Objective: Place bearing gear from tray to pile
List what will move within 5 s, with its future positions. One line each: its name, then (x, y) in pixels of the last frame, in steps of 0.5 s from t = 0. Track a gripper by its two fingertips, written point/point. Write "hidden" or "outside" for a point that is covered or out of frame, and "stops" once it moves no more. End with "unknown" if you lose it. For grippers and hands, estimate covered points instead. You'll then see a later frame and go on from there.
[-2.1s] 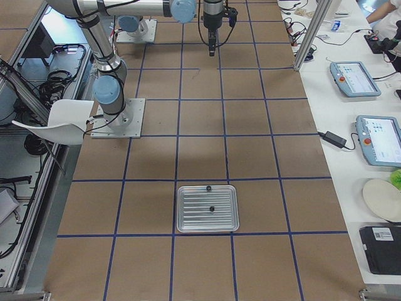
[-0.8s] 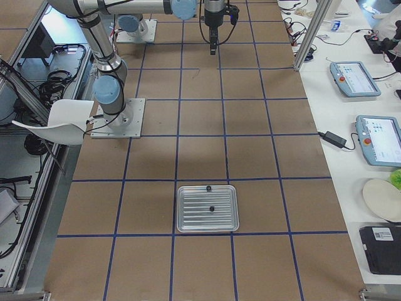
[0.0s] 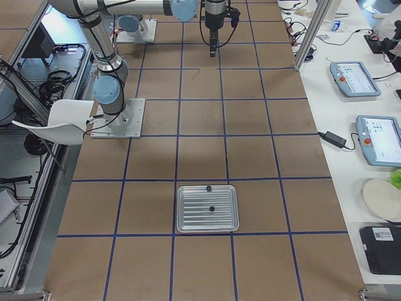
small black bearing gear: (212, 208) (212, 208) hidden hidden hidden hidden hidden hidden hidden hidden (236, 122)
robot's right gripper: (213, 44)/(213, 57) (218, 80)/(221, 95) (222, 147)/(230, 165) (213, 192)/(220, 211) (210, 200)/(216, 218) (209, 200)/(215, 217) (210, 203)/(215, 217) (211, 205)/(214, 216) (212, 208)/(213, 213) (226, 180)/(229, 184) (235, 117)/(237, 120)

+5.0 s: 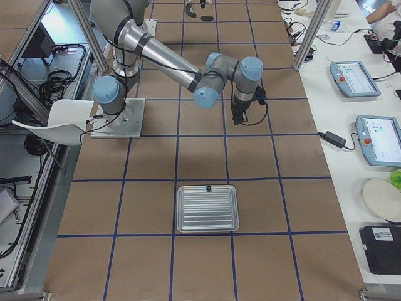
small black bearing gear: (236, 123) (225, 75) (219, 64) (216, 64) (213, 63) (210, 62) hidden (210, 62) stops
robot's left gripper: outside/(203, 7) outside/(201, 0) outside outside outside/(209, 1) (211, 1)/(213, 8) (216, 14)/(216, 21) (218, 34)/(215, 42) (216, 48)/(212, 56) (214, 55)/(210, 62) (213, 58)/(210, 64)
robot's right gripper: (235, 118)/(237, 122) (226, 72)/(227, 75) (216, 56)/(216, 59) (214, 56)/(214, 59) (215, 52)/(214, 61) (221, 56)/(221, 66) (234, 78)/(237, 90) (230, 120)/(237, 133) (212, 160)/(222, 175) (203, 182)/(217, 192) (202, 187)/(217, 192)

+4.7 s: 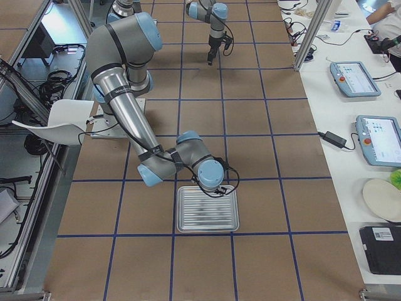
small black bearing gear: (210, 62) (211, 61) (212, 59) (216, 40) (221, 16) hidden (208, 9) hidden hidden hidden hidden
robot's left gripper: (214, 57)/(210, 63) (212, 60)/(210, 64) (213, 59)/(212, 60) (220, 43)/(219, 44) (227, 14)/(227, 15) (217, 0)/(217, 1) (210, 4)/(210, 5) (207, 9)/(207, 10) (207, 6)/(207, 10) outside/(213, 5) outside/(221, 7)
robot's right gripper: (202, 185)/(217, 192) (202, 188)/(217, 193) (203, 187)/(216, 191) (204, 187)/(215, 191) (204, 187)/(214, 190) (207, 188)/(211, 189) (210, 185)/(215, 186) (215, 162)/(219, 165) (224, 113)/(227, 117) (222, 74)/(223, 76) (212, 62)/(212, 64)

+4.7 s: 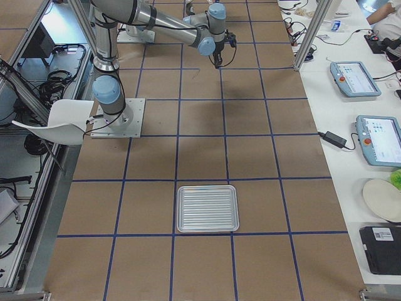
robot's left gripper: outside/(217, 4) (224, 2)/(223, 9) (227, 8)/(225, 15) (227, 16)/(225, 24) (223, 29)/(222, 37) (218, 44)/(217, 53) (216, 55)/(214, 64) (214, 61)/(212, 69) (213, 64)/(212, 69) (214, 62)/(214, 64) (225, 34)/(225, 36)
robot's right gripper: (216, 65)/(217, 68) (211, 62)/(211, 64) (213, 55)/(213, 64) (221, 37)/(222, 47) (218, 34)/(219, 46) (217, 36)/(217, 48) stops

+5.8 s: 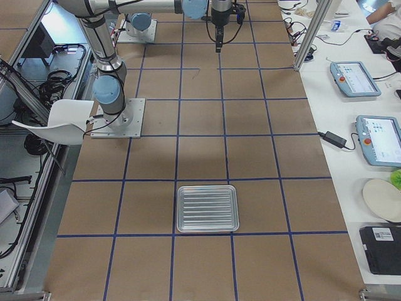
robot's left gripper: outside outside (211, 4)/(210, 5) (208, 5)/(208, 6) (206, 6)/(206, 8) (206, 7)/(206, 8) (206, 6)/(206, 8) (208, 1)/(208, 6) outside outside outside

